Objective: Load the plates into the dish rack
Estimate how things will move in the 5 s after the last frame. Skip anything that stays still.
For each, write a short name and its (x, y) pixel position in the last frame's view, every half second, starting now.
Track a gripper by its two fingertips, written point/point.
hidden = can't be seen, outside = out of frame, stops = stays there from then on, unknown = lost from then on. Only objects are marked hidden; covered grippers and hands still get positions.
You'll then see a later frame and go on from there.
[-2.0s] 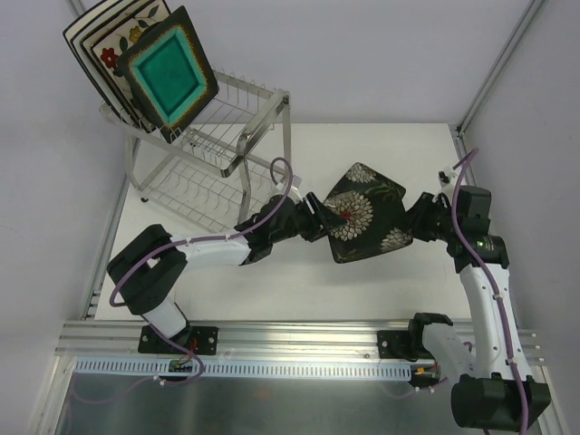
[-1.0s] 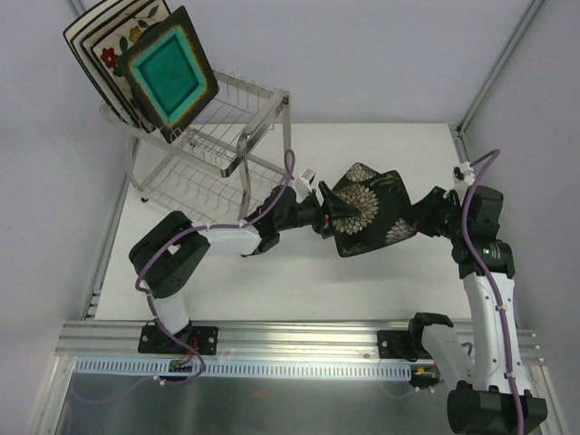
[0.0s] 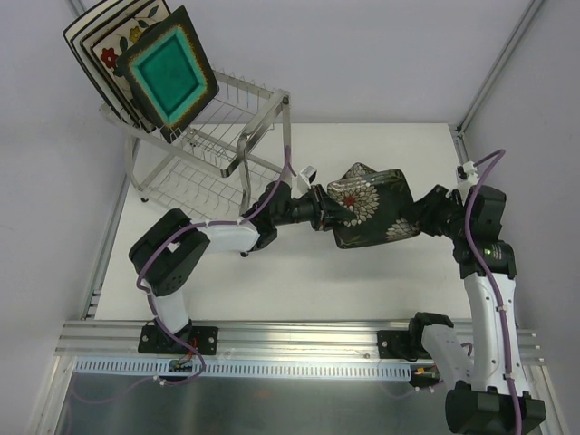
black floral square plate: (373, 208) (383, 214) (384, 216) (384, 214) (381, 202) (383, 158) (330, 117) (257, 82) (184, 47) (179, 56) (181, 71)
robot's left gripper: (356, 218)/(357, 216) (365, 221)/(366, 219) (366, 221)/(368, 220) (365, 215)/(367, 215) (363, 205)/(365, 206) (360, 159)/(363, 161) (340, 97)/(343, 99) (249, 42)/(253, 44) (166, 44)/(170, 45) (157, 65)/(161, 66) (165, 79)/(169, 80)
robot's right gripper: (401, 210)/(405, 212) (399, 212)/(424, 222) (411, 200)/(443, 212) (419, 198)/(454, 208) (421, 204)/(456, 210) (427, 225)/(464, 228) (423, 237)/(461, 235) (420, 243)/(459, 240) (418, 246)/(456, 241) stops

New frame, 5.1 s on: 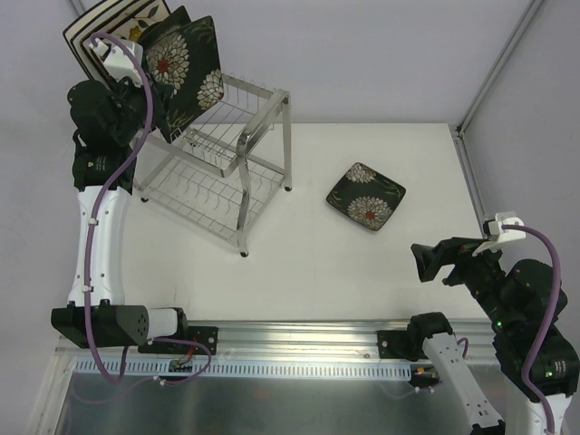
robot's left gripper: (166, 82)/(170, 83) (171, 88)/(174, 88) (168, 95)/(172, 95) (168, 96)/(171, 96) (169, 94)/(172, 94) (169, 92)/(174, 92) (160, 82)/(177, 83) (139, 78)/(175, 79) (123, 101)/(165, 98) (116, 141)/(158, 135) (150, 208)/(183, 203)
robot's right gripper: (415, 243)/(454, 238) (415, 243)/(454, 238) (413, 243)/(451, 238) (413, 244)/(451, 238) (412, 244)/(449, 238) (411, 243)/(449, 238) (410, 242)/(447, 237) (409, 242)/(446, 236) (403, 234)/(438, 233) (400, 212)/(432, 224) (397, 203)/(415, 223)

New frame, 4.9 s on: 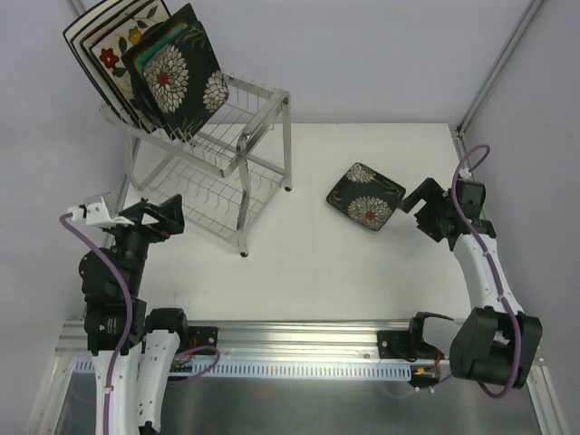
black floral square plate: (366, 196) (366, 196) (366, 196) (364, 195) (361, 193) (355, 192) (338, 207) (314, 227) (290, 247) (276, 248) (273, 248)
robot's left gripper: (144, 200)/(178, 193) (169, 231)/(200, 228) (177, 242)/(207, 239) (182, 246)/(211, 243) (184, 252)/(212, 249) (196, 257)/(222, 257) (211, 256)/(234, 256) (222, 247)/(241, 245) (231, 245)/(248, 241) (237, 245)/(250, 241) (241, 245)/(249, 242)
robot's right gripper: (398, 205)/(419, 224) (391, 198)/(403, 217) (382, 199)/(391, 215) (380, 203)/(382, 208) (379, 206)/(379, 206) (377, 202)/(378, 203) (368, 213)/(368, 214) (345, 235)/(345, 235) (321, 241)/(322, 241) (307, 240)/(307, 240) (302, 238)/(303, 238)

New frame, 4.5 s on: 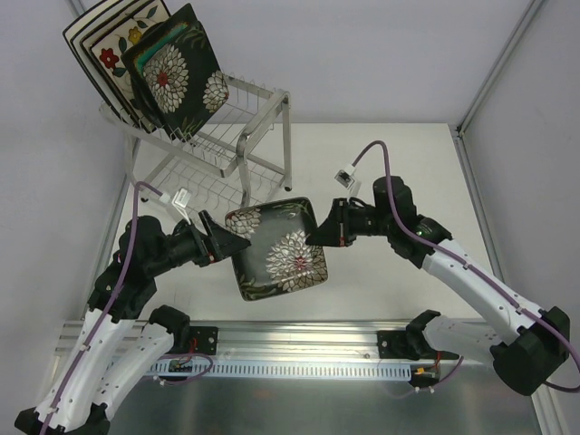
black floral square plate: (276, 248) (273, 248) (269, 248) (264, 236) (258, 203) (252, 171) (237, 130) (204, 70) (181, 63) (187, 71) (194, 76)
robot's left gripper: (237, 245)/(250, 241) (241, 245)/(249, 242) (245, 244)/(247, 243) (238, 247)/(240, 247) (231, 242)/(233, 243) (231, 212)/(233, 213) (202, 117)/(205, 118) (182, 73)/(186, 74) (156, 64)/(161, 64) (167, 70)/(171, 71) (175, 75)/(179, 76)
robot's right gripper: (307, 240)/(307, 240) (302, 238)/(303, 238) (299, 237)/(300, 237) (295, 234)/(306, 229) (324, 218)/(350, 212) (361, 220)/(392, 222) (365, 225)/(396, 226) (367, 231)/(398, 230) (369, 237)/(400, 235) stops

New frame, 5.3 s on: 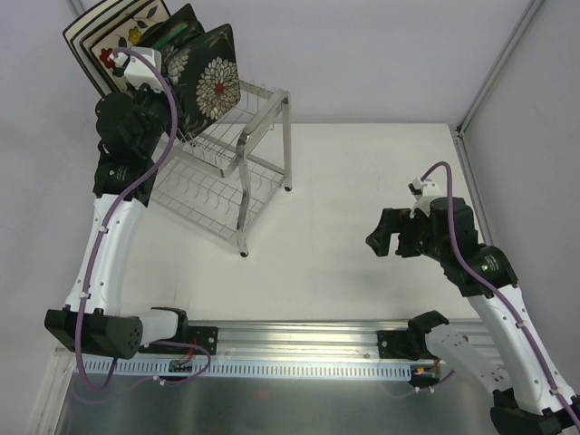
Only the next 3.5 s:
robot's left gripper: (181, 82)/(184, 83) (177, 89)/(181, 90) (158, 79)/(180, 81) (135, 84)/(179, 86) (111, 142)/(157, 140) (116, 216)/(158, 210) (124, 243)/(163, 237) (128, 249)/(166, 242)
robot's right gripper: (369, 239)/(399, 236) (368, 240)/(399, 237) (370, 242)/(401, 239) (372, 242)/(403, 239) (391, 230)/(426, 229) (410, 225)/(449, 226) (439, 233)/(480, 240) (459, 247)/(501, 260)

